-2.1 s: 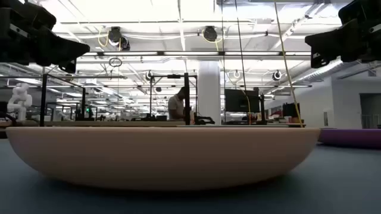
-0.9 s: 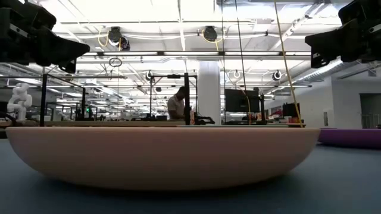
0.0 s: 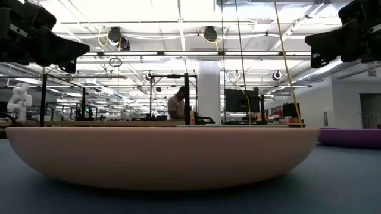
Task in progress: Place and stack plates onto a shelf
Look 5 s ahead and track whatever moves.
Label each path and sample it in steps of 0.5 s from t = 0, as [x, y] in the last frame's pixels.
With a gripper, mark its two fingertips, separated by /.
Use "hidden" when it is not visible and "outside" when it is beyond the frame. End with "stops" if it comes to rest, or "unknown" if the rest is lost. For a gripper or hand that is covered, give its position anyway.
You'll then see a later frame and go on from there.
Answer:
robot's left gripper: [88, 48]/[88, 48] [88, 48]/[88, 48] [88, 48]/[88, 48] [88, 48]/[88, 48] [88, 48]/[88, 48] [88, 48]/[88, 48] [88, 48]/[88, 48] [88, 48]/[88, 48] [88, 48]/[88, 48] [88, 45]/[88, 44] [88, 23]/[87, 22]
robot's right gripper: [306, 49]/[306, 49] [306, 49]/[306, 49] [306, 46]/[306, 46] [308, 55]/[308, 55] [305, 38]/[305, 38] [293, 14]/[293, 14] outside outside outside outside outside

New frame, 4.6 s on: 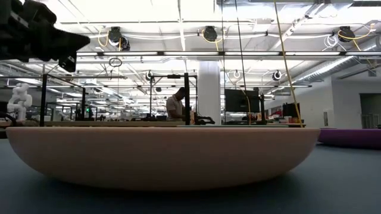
green plate: [233, 134] [233, 134] [233, 134] [233, 134] [233, 134] [233, 134] [233, 134] [233, 134] [233, 134] [230, 134] [224, 133]
robot's left gripper: [88, 39]/[88, 38] [88, 15]/[87, 15] outside outside outside [134, 11]/[134, 11] [136, 16]/[136, 15] [139, 25]/[139, 24] [139, 24]/[139, 23] [139, 24]/[139, 24] [140, 28]/[140, 28]
robot's right gripper: outside outside outside outside [276, 58]/[276, 58] [266, 81]/[266, 81] [278, 103]/[283, 105] [261, 113]/[276, 122] [253, 132]/[266, 140] [259, 140]/[266, 144] [260, 141]/[260, 141]

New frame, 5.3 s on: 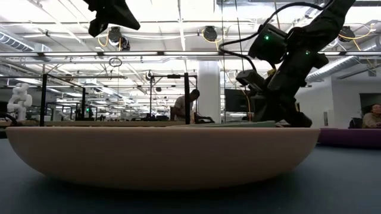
green plate: [221, 132] [212, 91] [209, 56] [204, 28] [203, 28] [199, 34] [199, 36] [198, 34] [192, 16] [177, 20] [167, 18]
robot's left gripper: [140, 29]/[140, 28] [138, 32]/[140, 29] [131, 43]/[139, 33] [126, 49]/[142, 31] [141, 33]/[154, 7] [159, 45]/[173, 21] [165, 44]/[171, 34] [166, 44]/[167, 42] [160, 30]/[161, 29] [151, 30]/[152, 28] [144, 38]/[145, 36]
robot's right gripper: [252, 132]/[253, 132] [243, 103]/[243, 103] [242, 77]/[242, 77] [233, 44]/[233, 45] [234, 46]/[234, 46] [229, 52]/[230, 52] [230, 53]/[230, 53] [228, 50]/[232, 55] [224, 32]/[234, 47] [218, 19]/[227, 36] [217, 17]/[225, 34]

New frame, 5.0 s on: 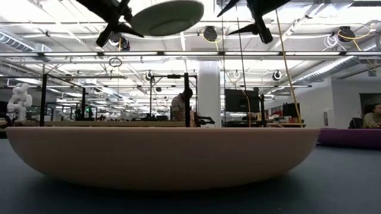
green plate: [167, 18] [148, 53] [130, 74] [118, 94] [117, 93] [122, 84] [129, 75] [116, 96] [106, 105] [99, 110] [99, 112]
robot's left gripper: [144, 38]/[145, 36] [122, 62]/[123, 61] [107, 72]/[108, 72] [92, 90]/[93, 90] [89, 91]/[91, 91] [96, 72]/[97, 72] [97, 83]/[99, 82] [85, 97]/[87, 96] [70, 102]/[71, 102] [61, 103]/[69, 102] [53, 98]/[64, 98]
robot's right gripper: [217, 17]/[225, 34] [217, 17]/[225, 34] [219, 21]/[228, 38] [220, 26]/[229, 41] [222, 30]/[231, 45] stops

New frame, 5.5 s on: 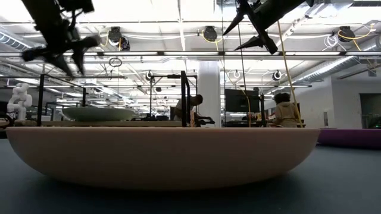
green plate: [99, 114] [99, 114] [99, 114] [99, 114] [99, 114] [94, 114] [91, 114] [90, 114] stops
robot's left gripper: [79, 78]/[87, 76] [125, 65]/[131, 59] [124, 94]/[130, 90] [132, 104]/[136, 102] [130, 104]/[133, 103] [132, 108]/[135, 106] [131, 113]/[134, 113] [128, 113]/[132, 112] [127, 112]/[130, 112] [119, 90]/[122, 89] [73, 97]/[75, 96]

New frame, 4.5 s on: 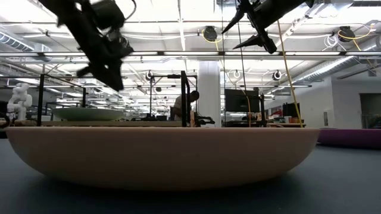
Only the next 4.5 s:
robot's left gripper: [119, 90]/[122, 89] [73, 97]/[75, 96] [75, 108]/[77, 108] [81, 109]/[83, 109] [67, 108]/[69, 109] [58, 110]/[59, 110] [65, 111]/[67, 111] [70, 111]/[72, 111] [80, 107]/[82, 106] [105, 95]/[107, 94]
robot's right gripper: [222, 34]/[231, 49] [223, 35]/[232, 49] [219, 24]/[226, 41] [198, 25]/[198, 26] [180, 71]/[180, 71] [181, 88]/[181, 88] [184, 88]/[184, 88] [183, 85]/[183, 85] [196, 61]/[196, 61] [233, 43]/[233, 43]

